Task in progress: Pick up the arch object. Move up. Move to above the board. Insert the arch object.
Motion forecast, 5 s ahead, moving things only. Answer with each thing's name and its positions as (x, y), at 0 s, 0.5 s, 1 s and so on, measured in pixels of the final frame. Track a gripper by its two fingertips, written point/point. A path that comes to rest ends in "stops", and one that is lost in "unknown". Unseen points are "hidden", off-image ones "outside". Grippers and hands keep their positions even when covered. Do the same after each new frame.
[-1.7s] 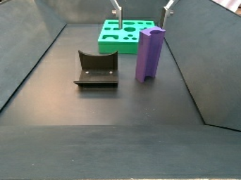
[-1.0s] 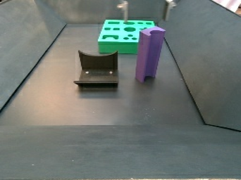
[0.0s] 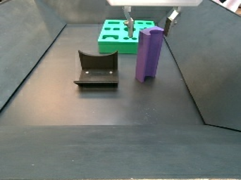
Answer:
purple arch block: (149, 54) (149, 54) (148, 54) (148, 54) (148, 54) (148, 54) (149, 54) (149, 54) (150, 48) (152, 33) (155, 19)
gripper: (132, 36)/(163, 35) (138, 36)/(169, 35) (136, 32)/(165, 31) (131, 38)/(156, 34) (134, 46)/(156, 38) (142, 48)/(152, 44) (142, 48)/(152, 44) (143, 48)/(152, 44) (142, 45)/(152, 42) (146, 26)/(157, 23) (149, 5)/(160, 2)

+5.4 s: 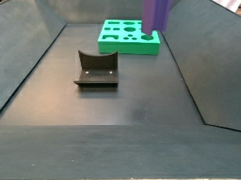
purple arch block: (156, 14) (157, 6) hidden hidden hidden hidden (125, 11) (120, 12) (115, 13) (113, 13) (109, 13)
gripper: outside outside outside outside outside outside outside (111, 7)/(122, 7) outside (106, 1)/(117, 0) (102, 1)/(112, 0)

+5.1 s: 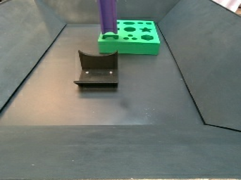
purple arch block: (108, 13) (108, 16) (108, 16) (108, 16) (108, 16) (109, 17) (108, 17) (108, 17) (109, 17) (107, 18) (106, 24)
gripper: (101, 1)/(112, 0) (100, 5)/(111, 4) (101, 6)/(111, 5) (101, 6)/(111, 5) (102, 6)/(112, 6) (102, 6)/(113, 6) (101, 6)/(112, 6) (101, 6)/(112, 6) (104, 6)/(114, 6) (100, 8)/(111, 8) (101, 19)/(111, 19)

